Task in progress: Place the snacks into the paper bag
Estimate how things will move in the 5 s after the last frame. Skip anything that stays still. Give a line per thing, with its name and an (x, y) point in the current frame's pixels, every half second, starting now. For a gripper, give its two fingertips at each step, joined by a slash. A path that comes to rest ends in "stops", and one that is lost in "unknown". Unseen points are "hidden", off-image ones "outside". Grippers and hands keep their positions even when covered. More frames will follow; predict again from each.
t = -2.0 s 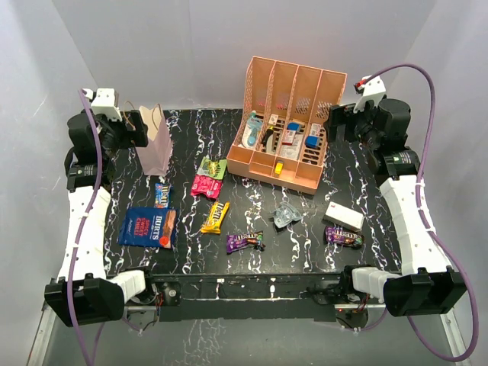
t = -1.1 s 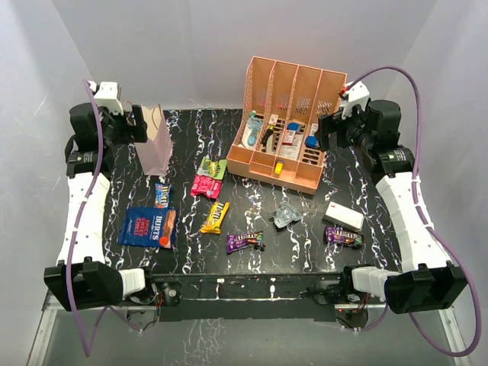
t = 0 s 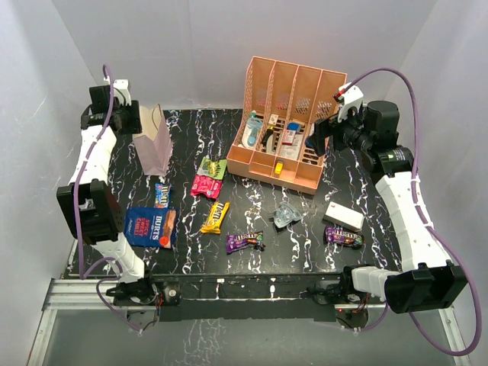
pink paper bag: (154, 143) (161, 140) (168, 137) (183, 138) (185, 138) (183, 144) stops
robot's left gripper: (128, 128)/(141, 127) (139, 128)/(142, 128) (153, 123)/(154, 123) (172, 124)/(174, 124) (171, 124)/(172, 124) (169, 132)/(172, 132) (160, 129)/(174, 130) (141, 131)/(166, 136) (117, 185)/(140, 186) (115, 227)/(136, 226) (115, 238)/(135, 238)
robot's right gripper: (309, 138)/(335, 125) (309, 140)/(334, 128) (307, 148)/(331, 135) (305, 153)/(329, 140) (299, 165)/(321, 150) (296, 174)/(316, 158) (293, 185)/(312, 167) (292, 189)/(309, 171) (289, 190)/(307, 173) stops

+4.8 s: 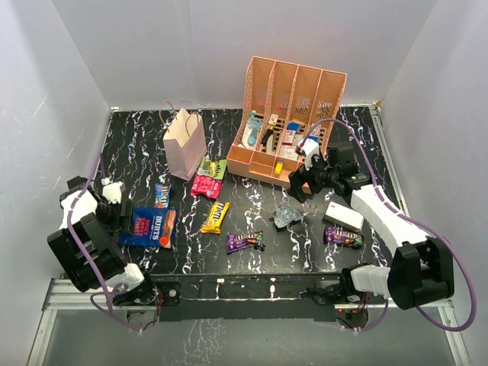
blue Burts chips bag: (148, 227) (149, 227) (150, 227) (152, 226) (154, 220) (165, 210) (181, 202) (194, 199) (201, 200) stops
robot's left gripper: (113, 234)/(134, 234) (119, 241)/(136, 241) (121, 239)/(130, 240) (126, 237)/(128, 237) (122, 222)/(123, 223) (136, 205)/(138, 206) (156, 198)/(157, 199) (177, 194)/(178, 195) (190, 199)/(191, 200) (192, 201)/(193, 202) (189, 196)/(195, 203)
robot's right gripper: (289, 192)/(306, 175) (289, 193)/(307, 177) (290, 193)/(308, 177) (290, 195)/(308, 179) (290, 195)/(308, 179) (290, 195)/(308, 179) (289, 195)/(306, 179) (254, 192)/(264, 172) (217, 193)/(222, 171) (212, 191)/(214, 174) (212, 190)/(213, 179)

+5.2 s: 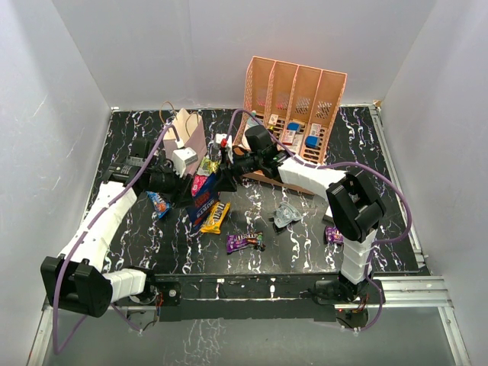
blue Burts chips bag: (204, 199) (201, 186) (198, 174) (194, 156) (185, 123) (166, 105) (158, 91) (163, 86) (167, 90) (171, 95) (176, 102)
robot's left gripper: (188, 196)/(195, 203) (189, 197)/(193, 201) (187, 189)/(188, 190) (178, 153)/(179, 154) (158, 108)/(159, 109) (145, 84)/(147, 84) (138, 72)/(140, 72) (144, 74)/(146, 74) (146, 75)/(148, 75) (153, 79)/(155, 80) (158, 85)/(160, 86)
robot's right gripper: (212, 190)/(213, 180) (214, 191)/(215, 178) (244, 178)/(250, 157) (287, 184)/(298, 165) (297, 183)/(311, 166) (296, 187)/(309, 169) stops

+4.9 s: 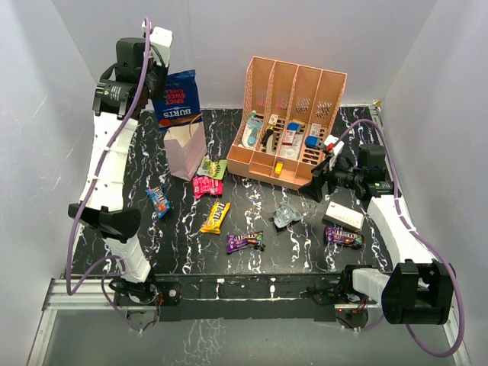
pink paper bag: (185, 147) (185, 149) (185, 149) (185, 149) (185, 149) (183, 150) (186, 150) (192, 148) (194, 146) stops
blue Burts chips bag: (176, 101) (178, 107) (175, 109) (169, 109) (170, 111) (172, 118) (178, 116) (183, 110) (187, 110) (187, 106) (181, 103)
robot's left gripper: (158, 85)/(160, 85) (161, 93)/(163, 94) (158, 96)/(160, 97) (153, 95)/(154, 96) (156, 97)/(158, 98) (163, 105)/(165, 106) (167, 101)/(169, 102) (171, 100)/(173, 101) (174, 99)/(176, 100) (175, 94)/(177, 94) (165, 90)/(167, 91)

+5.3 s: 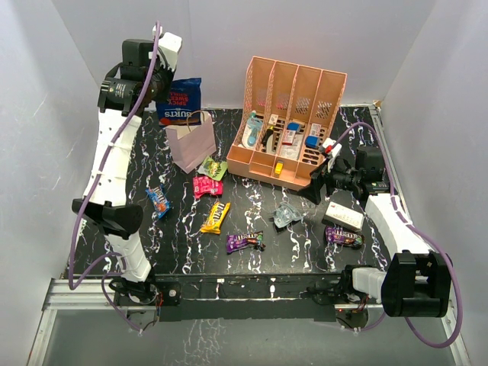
blue Burts chips bag: (178, 102) (183, 100) (186, 100) (186, 103) (187, 108) (191, 109) (192, 113) (193, 116) (194, 126) (192, 134) (191, 137)
robot's left gripper: (164, 89)/(166, 89) (169, 86)/(171, 87) (173, 86)/(175, 87) (175, 90)/(176, 90) (178, 97)/(180, 98) (185, 97)/(186, 97) (181, 95)/(183, 96) (181, 110)/(183, 110) (184, 121)/(185, 122) (185, 125)/(187, 126) (181, 125)/(186, 127)

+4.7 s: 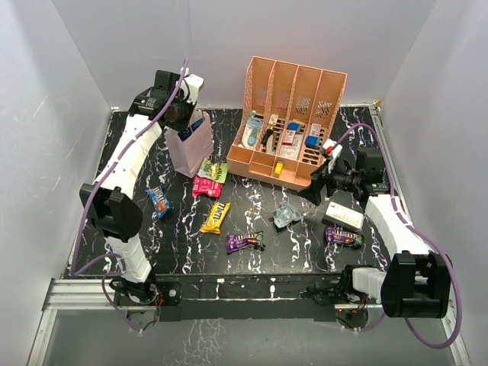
silver-grey snack packet: (286, 215) (286, 215) (286, 215) (286, 215) (286, 215) (283, 213) (277, 208) (270, 203) (258, 195) (259, 195) (254, 193)
robot's left gripper: (185, 125)/(188, 127) (173, 126)/(181, 130) (162, 160)/(179, 169) (172, 175)/(192, 193) (187, 174)/(203, 193) (198, 177)/(210, 198) (209, 183)/(217, 204) (225, 177)/(227, 201) (251, 182)/(247, 207) (259, 193)/(257, 203) (256, 193)/(256, 198)
robot's right gripper: (298, 192)/(311, 174) (298, 191)/(311, 174) (298, 191)/(312, 174) (300, 203)/(313, 182) (289, 227)/(296, 204) (285, 220)/(291, 202) (284, 213)/(286, 207) (276, 204)/(276, 203) (266, 197)/(266, 195) (265, 199)/(266, 198) (265, 206)/(268, 195)

